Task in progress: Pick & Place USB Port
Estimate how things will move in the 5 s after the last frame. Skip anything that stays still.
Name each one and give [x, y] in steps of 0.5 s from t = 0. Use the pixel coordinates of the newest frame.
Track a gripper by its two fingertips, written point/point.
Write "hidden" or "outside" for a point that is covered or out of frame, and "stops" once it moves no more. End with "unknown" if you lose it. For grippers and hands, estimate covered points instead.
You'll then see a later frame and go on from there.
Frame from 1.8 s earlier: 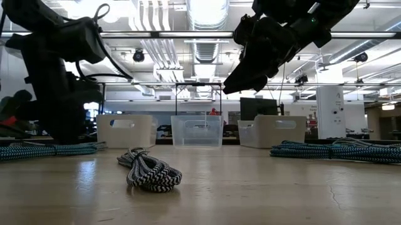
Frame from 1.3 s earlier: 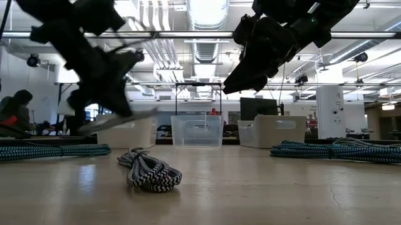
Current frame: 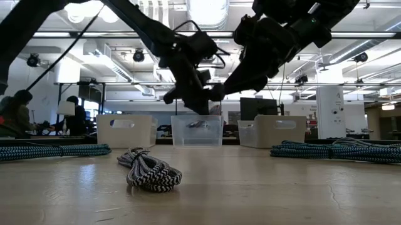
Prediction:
black-and-white braided cable: [197, 125] [196, 131] [196, 137] [195, 142] stops
black-and-white braided cable: [150, 170] [150, 170] [150, 170] [150, 170] [150, 170] [150, 170] [150, 170] [150, 170] [163, 160] [180, 147] [190, 124]
robot's left gripper: [205, 114]/[205, 114] [200, 128]/[200, 129] [197, 130]/[200, 130] [201, 114]/[205, 115] [204, 77]/[206, 75] [181, 72]/[178, 69] [166, 90]/[149, 85] [156, 123]/[125, 120] [152, 162]/[117, 169] [143, 167]/[131, 170] [176, 128]/[174, 128]
robot's right gripper: [226, 86]/[225, 92] [228, 89]/[227, 94] [228, 89]/[227, 95] [228, 89]/[227, 95] [234, 96]/[233, 101] [234, 96]/[233, 101] [234, 96]/[233, 101] [234, 96]/[233, 101] [234, 95]/[232, 101] [233, 95]/[232, 100] [243, 102]/[241, 107]

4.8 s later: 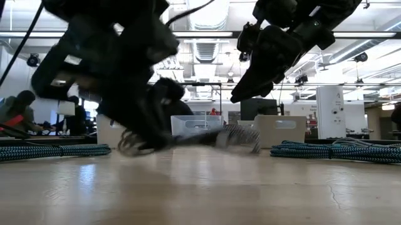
black-and-white braided cable: [190, 140] [190, 100] [190, 74] [195, 106] [195, 124] [197, 125] [196, 135] [195, 141] stops
robot's left gripper: [164, 145]/[163, 146] [168, 105]/[167, 106] [186, 70]/[187, 70] [194, 104]/[195, 104] [192, 125]/[194, 124] [192, 127]/[195, 126] [191, 125]/[196, 125] [200, 88]/[204, 87] [210, 67]/[213, 65] [212, 65]/[215, 63] [199, 70]/[201, 69]
robot's right gripper: [234, 95]/[232, 101] [248, 105]/[245, 109] [247, 103]/[244, 108] [245, 101]/[242, 106] [245, 101]/[241, 105] [245, 101]/[241, 105] [245, 101]/[241, 105] [258, 106]/[255, 112] [292, 96]/[293, 101] [335, 121]/[339, 127] [356, 125]/[364, 126]

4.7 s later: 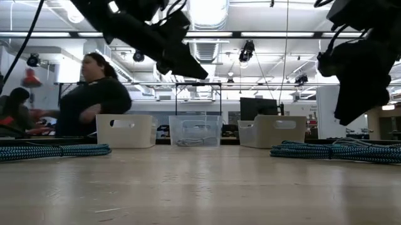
black-and-white braided cable: [367, 146] [364, 145] [362, 144] [360, 142] [290, 83] [250, 55] [230, 49] [211, 46] [204, 40] [201, 39] [200, 44]
robot's left gripper: [204, 76]/[206, 75] [196, 75]/[198, 73] [194, 76]/[196, 74] [194, 76]/[196, 74] [196, 75]/[198, 71] [204, 58]/[206, 51] [205, 56]/[209, 45] [205, 58]/[208, 48] [206, 50]/[210, 39] [207, 47]/[208, 43] [207, 50]/[207, 48]
robot's right gripper: [339, 118]/[343, 124] [354, 132]/[364, 134] [356, 150]/[367, 149] [351, 148]/[353, 148] [269, 78]/[269, 79] [236, 42]/[236, 43] [208, 30]/[208, 31] [187, 34]/[187, 34] [190, 36]/[191, 36] [189, 33]/[190, 33] [191, 38]/[192, 39]

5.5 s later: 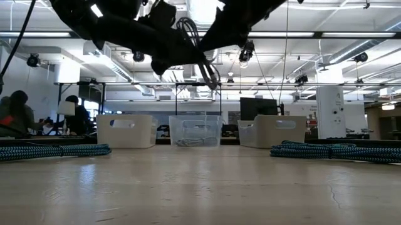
black-and-white braided cable: [198, 53] [187, 78] [198, 95] [197, 119] [196, 132] [195, 137] stops
teal braided cable: [316, 148] [316, 148] [316, 148] [316, 148] [316, 148] [316, 148] [316, 148] [316, 148] [316, 148] [301, 125] [282, 96]
robot's left gripper: [204, 59]/[204, 58] [188, 83]/[188, 82] [197, 98]/[198, 97] [195, 123]/[196, 122] [193, 132]/[196, 131] [193, 130]/[197, 128] [200, 94]/[202, 93] [207, 68]/[208, 66] [197, 77]/[198, 75] stops
robot's right gripper: [201, 46]/[202, 48] [233, 67]/[235, 69] [240, 84]/[242, 85] [240, 81]/[242, 83] [245, 89]/[247, 90] [248, 92]/[249, 93] [270, 86]/[271, 89] [311, 128]/[313, 129] [301, 141]/[304, 142] [305, 151]/[307, 151] [281, 114]/[281, 114]

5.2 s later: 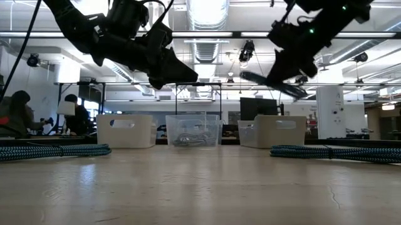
teal braided cable: [274, 84] [274, 96] [269, 123] [268, 134] hidden hidden hidden hidden hidden hidden hidden
robot's right gripper: [266, 85]/[266, 86] [269, 96]/[270, 96] [264, 123]/[264, 123] [266, 135]/[267, 135] [261, 134]/[264, 134] [262, 126]/[266, 126] [263, 102]/[266, 102] [298, 106]/[298, 108] [315, 130]/[316, 133] [317, 145]/[318, 148] [314, 152]/[314, 153]

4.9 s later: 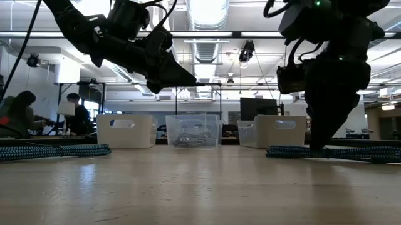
teal braided cable: [335, 154] [337, 153] [291, 121] [266, 74] [271, 112] [270, 120] [268, 128] [268, 129] hidden hidden hidden
robot's right gripper: [313, 150]/[313, 152] [315, 155]/[315, 155] [277, 122]/[277, 122] [257, 73]/[258, 73] [266, 110]/[268, 110] [261, 127]/[262, 127] [263, 132]/[264, 132] [263, 133]/[264, 133] [262, 132]/[264, 131] [260, 132]/[265, 130] [251, 104]/[255, 104]

